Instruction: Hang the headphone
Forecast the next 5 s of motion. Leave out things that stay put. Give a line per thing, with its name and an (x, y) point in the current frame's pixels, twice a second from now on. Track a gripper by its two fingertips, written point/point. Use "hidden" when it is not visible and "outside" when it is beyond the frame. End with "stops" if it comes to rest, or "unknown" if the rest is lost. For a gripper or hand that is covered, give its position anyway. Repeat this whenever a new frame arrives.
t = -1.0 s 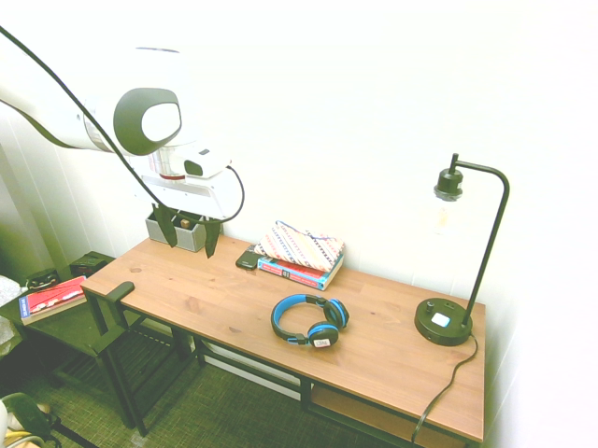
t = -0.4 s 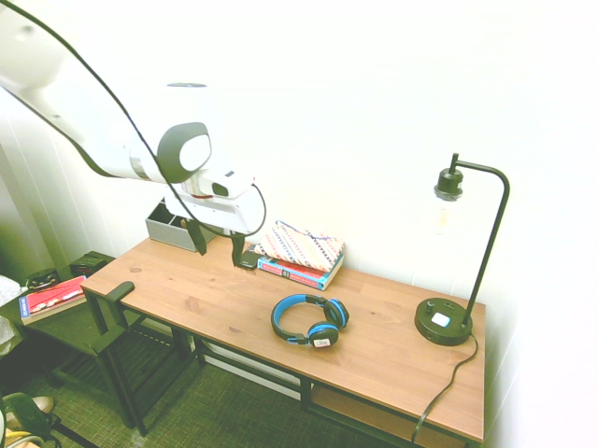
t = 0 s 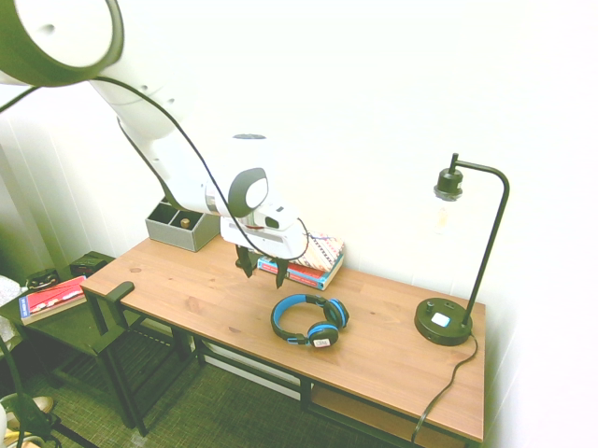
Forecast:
blue and black headphones: (310, 320) (310, 320) (310, 320) (310, 320) (308, 319) (307, 311) (272, 287) (166, 290) (87, 315) (92, 342) (109, 347)
gripper: (282, 286)/(254, 276) (298, 306)/(272, 295) (297, 309)/(271, 298) (297, 310)/(274, 300) (289, 309)/(278, 304) (283, 311)/(281, 310) (244, 267)/(244, 267) (111, 261)/(111, 261) (55, 302)/(54, 302) (67, 331)/(67, 331) (91, 334)/(91, 334)

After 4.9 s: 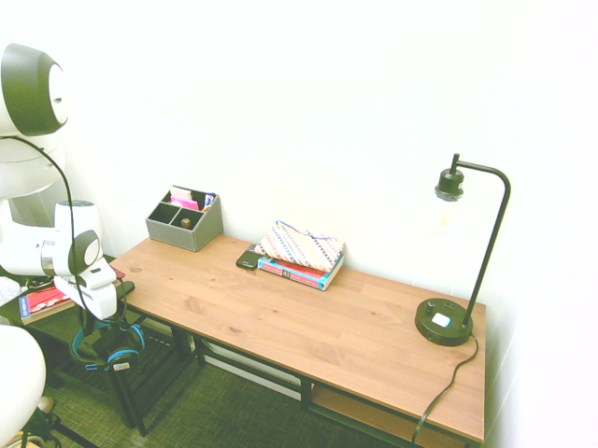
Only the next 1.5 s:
blue and black headphones: (108, 345) (110, 355) (110, 367) (115, 365)
gripper: (90, 333)/(89, 333) (91, 336)/(89, 334) (100, 317)/(90, 311) (137, 281)/(110, 271)

